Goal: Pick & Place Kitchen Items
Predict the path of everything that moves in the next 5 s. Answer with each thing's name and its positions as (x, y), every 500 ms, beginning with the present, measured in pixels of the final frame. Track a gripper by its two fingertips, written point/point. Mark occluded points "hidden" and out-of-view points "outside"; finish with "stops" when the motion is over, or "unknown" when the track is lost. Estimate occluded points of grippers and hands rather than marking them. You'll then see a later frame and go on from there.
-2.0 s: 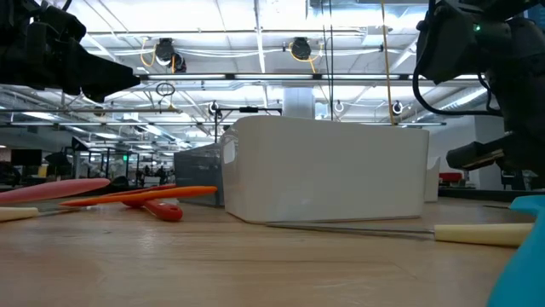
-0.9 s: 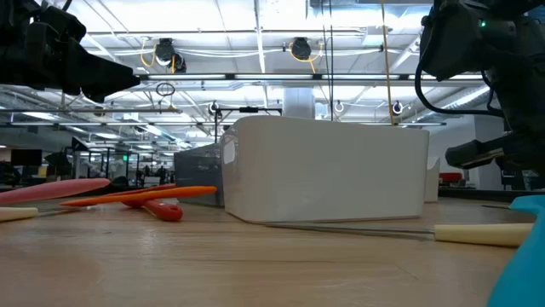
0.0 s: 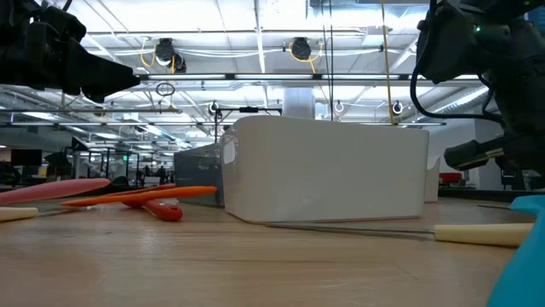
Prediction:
yellow spatula: hidden hidden hidden (469, 154) (398, 107) (344, 55) (339, 56) (341, 48) (312, 21) (341, 34) (329, 22)
white plastic bin: (324, 170) (324, 170) (324, 170) (324, 170) (301, 170) stops
robot's right gripper: outside outside (543, 201)/outside (461, 164)/(465, 165) (390, 113)/(392, 115) (337, 58)/(337, 60) (330, 58)/(331, 61) (330, 50)/(331, 53) (303, 5)/(304, 9) (342, 13)/(343, 18) outside

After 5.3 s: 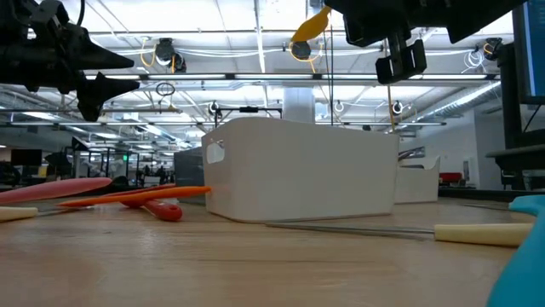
yellow spatula: (322, 15) (325, 27) (323, 35) (315, 39) (306, 44) (333, 50) (332, 77) (318, 88) (312, 81) (314, 78) (320, 100)
robot's left gripper: (140, 85)/(134, 64) (140, 85)/(134, 64) (140, 85)/(134, 64) (140, 85)/(134, 64) (140, 85)/(134, 63) (140, 85)/(134, 63) (141, 81)/(135, 59) (142, 88)/(137, 67) (143, 97)/(140, 76) stops
robot's right gripper: outside (324, 4)/(325, 8) (312, 27)/(313, 30) (304, 46)/(304, 48) (297, 44)/(297, 46) (330, 57)/(330, 58) (342, 97)/(342, 98) (328, 94)/(327, 92) (319, 81)/(318, 79) (321, 74)/(320, 72) (321, 106)/(319, 104)

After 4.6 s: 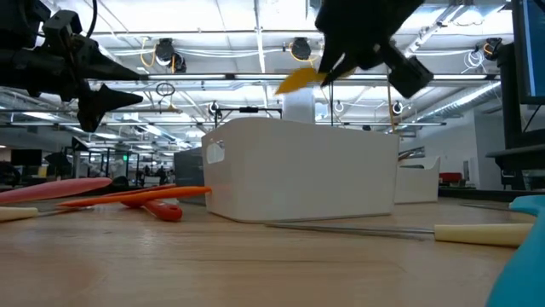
yellow spatula: (314, 78) (322, 105) (315, 102) (312, 101) (310, 95) (309, 88) (308, 80) (328, 99) (330, 112) (334, 120) (336, 142)
robot's right gripper: (320, 83)/(319, 81) (320, 106)/(318, 103) (316, 103)/(314, 100) (316, 101)/(313, 98) (315, 91)/(313, 88) (318, 79)/(316, 75) (320, 78)/(318, 75) (331, 99)/(326, 93) (337, 103)/(327, 92) (339, 106)/(324, 88) (353, 94)/(336, 77)

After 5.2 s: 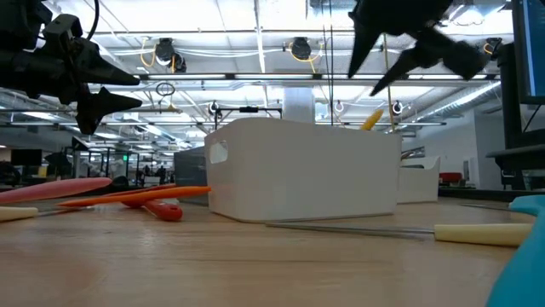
teal plastic utensil: (526, 254) (526, 254) (526, 254) (526, 254) (526, 254) (526, 254) (526, 254) (526, 254) (526, 254) (526, 254) (524, 211)
robot's left gripper: (143, 103)/(140, 83) (143, 103)/(140, 83) (143, 103)/(140, 83) (143, 103)/(140, 83) (144, 96)/(140, 75) (144, 96)/(140, 75) (144, 95)/(140, 74) (145, 85)/(140, 62) stops
robot's right gripper: (369, 92)/(350, 76) (408, 101)/(398, 95) (423, 85)/(423, 85) outside outside outside outside outside (533, 176)/outside (529, 184)/outside (535, 196)/outside

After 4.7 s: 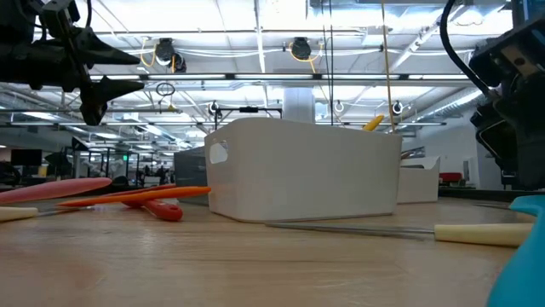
teal plastic utensil: (526, 254) (523, 182) (492, 93) (409, 3) hidden hidden hidden hidden hidden hidden hidden
robot's left gripper: (145, 85)/(140, 62) (145, 85)/(140, 62) (146, 73)/(140, 48) (142, 48)/(132, 19) (155, 22)/outside outside outside outside outside outside outside
robot's right gripper: (529, 192)/outside outside (472, 48)/(472, 49) outside outside outside outside outside outside outside outside

